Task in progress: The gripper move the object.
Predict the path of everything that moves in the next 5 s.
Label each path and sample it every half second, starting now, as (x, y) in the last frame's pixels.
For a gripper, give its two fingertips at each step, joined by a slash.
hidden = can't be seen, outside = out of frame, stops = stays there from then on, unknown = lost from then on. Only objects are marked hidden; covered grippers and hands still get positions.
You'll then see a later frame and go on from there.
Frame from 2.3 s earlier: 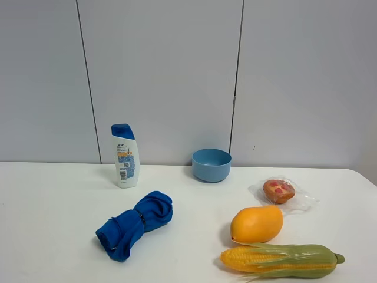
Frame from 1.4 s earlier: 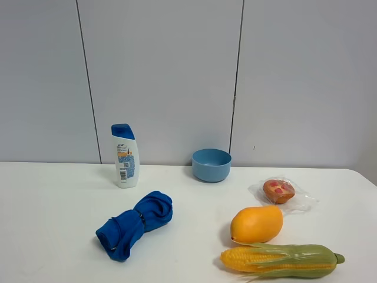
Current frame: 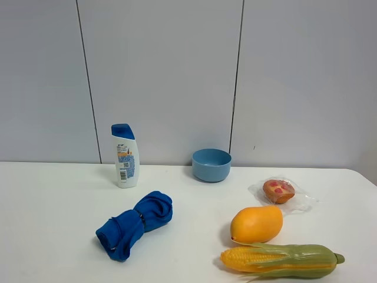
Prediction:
plastic-wrapped pastry with red toppings: (281, 193) (281, 193) (281, 193) (281, 193) (281, 193) (281, 193) (283, 193) (291, 193) (259, 169) (217, 139) (164, 120)
black robot gripper: outside outside (322, 103)/(370, 107) (310, 121)/(355, 122) (290, 151)/(331, 146) (270, 181)/(306, 170) (265, 195)/(301, 185) (275, 198)/(303, 193) (245, 175)/(270, 170) (205, 146)/(228, 140) (152, 128)/(176, 120)

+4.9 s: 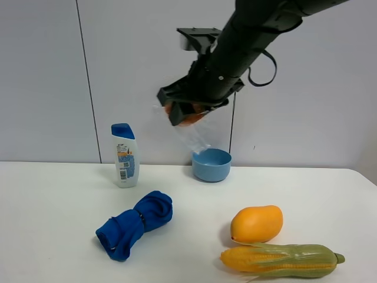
plastic-wrapped pastry with red toppings: (186, 117) (166, 154) (176, 205) (178, 230) (181, 239) (183, 245) stops
black robot gripper: (174, 124)/(196, 117) (152, 165)/(175, 154) (164, 216)/(183, 202) (167, 242)/(185, 227) (172, 252)/(190, 236) (173, 260)/(196, 238) (166, 265)/(204, 230) (154, 204)/(197, 176) (138, 101)/(190, 87) (158, 96)/(208, 82) (233, 83)/(278, 77)

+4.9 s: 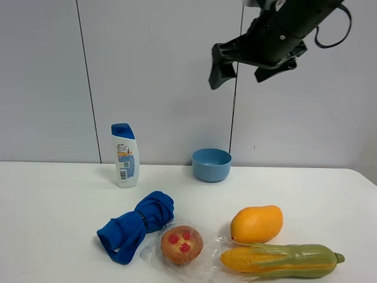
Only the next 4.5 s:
black robot gripper: (213, 88)/(258, 81) (335, 58)/(376, 58) outside outside outside outside outside outside outside outside

